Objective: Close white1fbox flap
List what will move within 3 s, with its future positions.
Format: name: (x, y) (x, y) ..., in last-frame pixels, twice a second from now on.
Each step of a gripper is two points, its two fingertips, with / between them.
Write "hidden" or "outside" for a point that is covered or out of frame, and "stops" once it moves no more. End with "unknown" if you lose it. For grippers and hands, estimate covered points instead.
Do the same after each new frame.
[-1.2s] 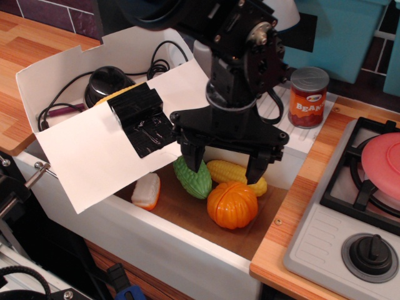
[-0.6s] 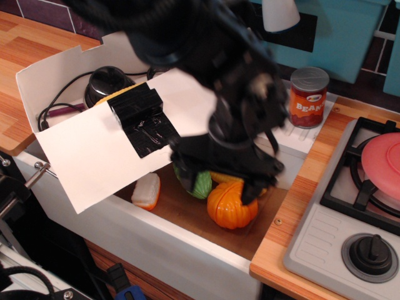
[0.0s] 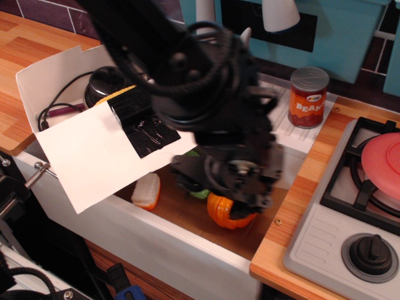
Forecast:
white cardboard box flap: (125, 134) (122, 129) (118, 112) (112, 92) (100, 65) (92, 58) (95, 67)
black robot gripper: (186, 193)/(236, 217) (168, 181)/(213, 210) (157, 150)/(197, 186) (140, 114)/(177, 155) (101, 71)/(132, 115) (66, 59)/(90, 100) (64, 62)/(82, 98)

